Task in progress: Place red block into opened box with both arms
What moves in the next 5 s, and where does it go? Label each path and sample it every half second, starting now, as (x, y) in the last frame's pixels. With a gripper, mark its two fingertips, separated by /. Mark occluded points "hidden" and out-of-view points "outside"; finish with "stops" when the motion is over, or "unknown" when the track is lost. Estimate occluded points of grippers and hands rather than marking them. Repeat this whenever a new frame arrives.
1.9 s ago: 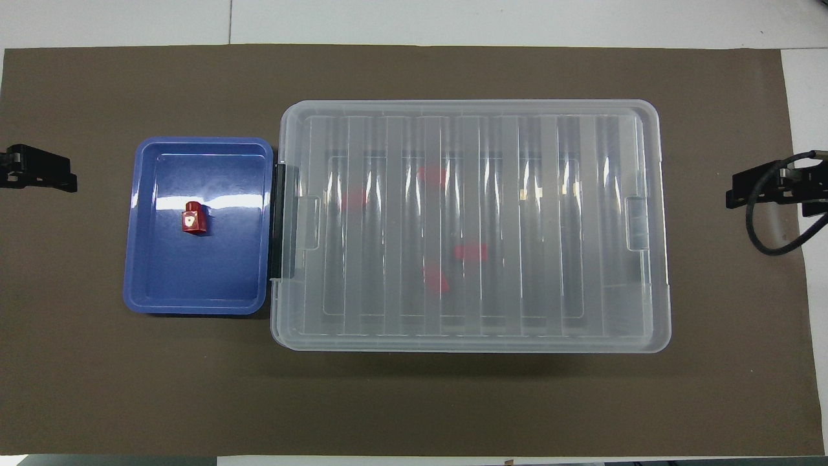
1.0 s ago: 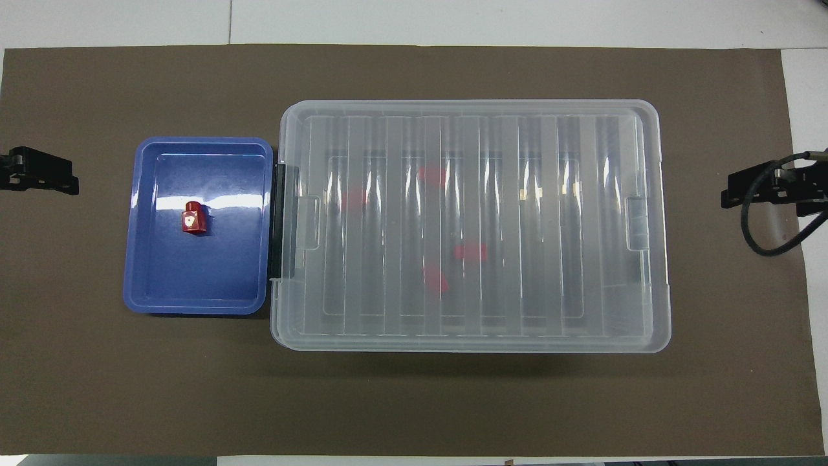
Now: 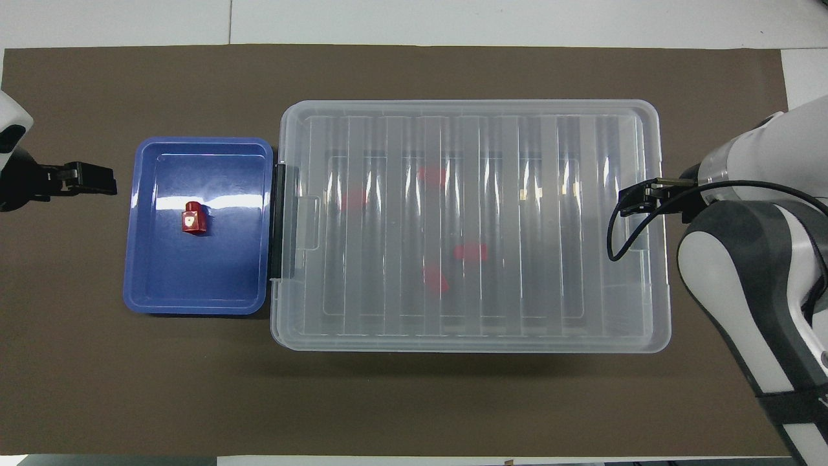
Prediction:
red block: (194, 217) (194, 217) (194, 217) (194, 217) (194, 216) (193, 215) (173, 203) (151, 180) (259, 208) hidden hidden
clear ribbed plastic lid: (472, 225) (472, 225) (478, 226) (493, 227) (516, 228) (539, 228) (553, 228) (585, 229) (605, 229) (613, 229) (614, 229)
robot's left gripper: (106, 183)/(43, 190) (153, 198)/(99, 203) (197, 207)/(150, 209) (207, 219)/(164, 221) (198, 222)/(182, 223) (194, 218)/(177, 218) (164, 206)/(145, 207) (153, 190)/(131, 191) (258, 208)/(236, 209) (351, 238)/(331, 241) (378, 259)/(360, 261)
robot's right gripper: (683, 215)/(627, 209) (691, 224)/(637, 220) (698, 226)/(644, 223) (722, 227)/(668, 225) (744, 226)/(690, 226) (775, 229)/(721, 231) (787, 230)/(734, 234) (813, 234)/(760, 240) outside/(788, 247) outside/(792, 248) outside/(809, 233)

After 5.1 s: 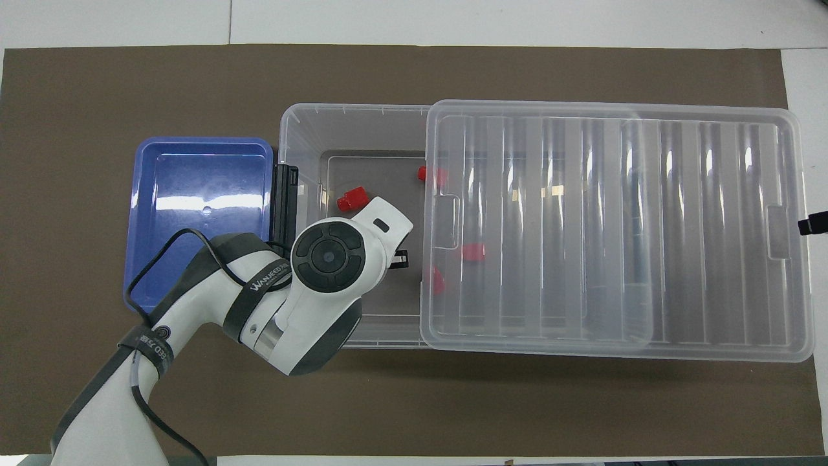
robot's left gripper: (378, 259)/(361, 261) (380, 261)/(351, 265) (381, 242)/(331, 251) (342, 223)/(287, 236) (247, 191)/(190, 199) (155, 182)/(95, 189) (109, 178)/(44, 187) (104, 181)/(37, 190) (100, 187)/(32, 196) stops
robot's right gripper: outside/(804, 225) outside/(762, 228) (825, 239)/(755, 237) (797, 234)/(729, 233) (813, 234)/(743, 232) (816, 232)/(747, 230) (818, 230)/(747, 228) (819, 230)/(749, 228) (821, 229)/(750, 226) outside/(819, 222) outside

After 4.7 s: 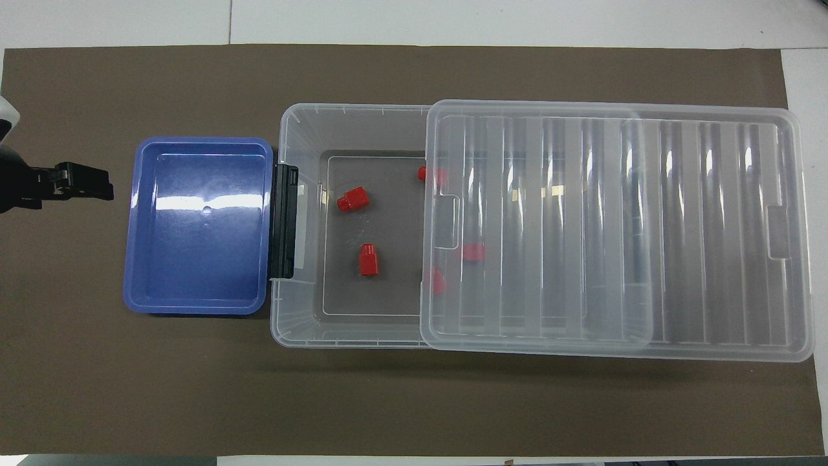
clear ribbed plastic lid: (615, 229) (615, 229) (614, 229) (606, 229) (583, 226) (548, 225) (525, 225) (494, 225) (475, 224) (462, 225) (462, 225)
robot's right gripper: outside outside (820, 238)/(819, 238) (798, 234)/(797, 234) (773, 228)/(772, 228) (737, 219)/(736, 219) (711, 215)/(710, 215) (682, 213)/(682, 213) (660, 213)/(659, 213) (657, 213)/(657, 213) (693, 214)/(680, 212)

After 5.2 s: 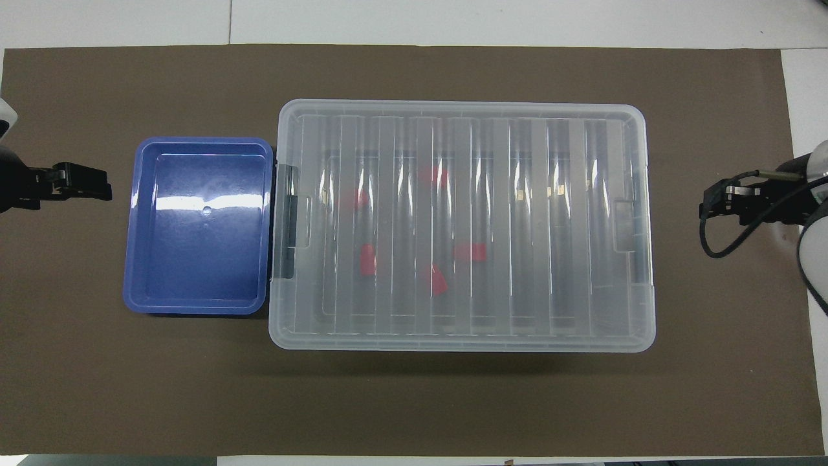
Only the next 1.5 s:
robot's right gripper: (738, 215)/(704, 210) (809, 206)/(741, 194) (822, 202)/(752, 191) (826, 202)/(755, 191)

